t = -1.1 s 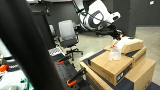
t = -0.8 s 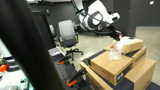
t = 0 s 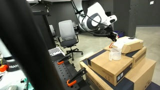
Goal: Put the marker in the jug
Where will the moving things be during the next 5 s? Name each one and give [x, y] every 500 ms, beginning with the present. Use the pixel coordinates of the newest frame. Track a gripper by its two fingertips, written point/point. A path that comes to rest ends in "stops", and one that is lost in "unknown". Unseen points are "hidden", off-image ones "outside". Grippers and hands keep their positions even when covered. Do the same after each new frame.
cream marker with orange ends: [114, 42] [115, 41] [117, 43] [119, 43] [117, 43] [117, 43] [119, 43] [119, 43] [119, 43] [117, 48] [115, 52]
gripper: [116, 41]/[114, 41] [117, 40]/[115, 40] [120, 42]/[118, 42] [121, 42]/[120, 42] [120, 42]/[118, 42] [119, 42]/[118, 42] [121, 43]/[119, 43] [121, 43]/[119, 42] [121, 43]/[119, 42] [122, 43]/[118, 42] [123, 43]/[115, 41]

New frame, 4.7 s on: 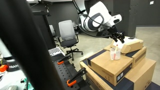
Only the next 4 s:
gripper: [123, 43]/[117, 42] [122, 43]/[114, 41] stops

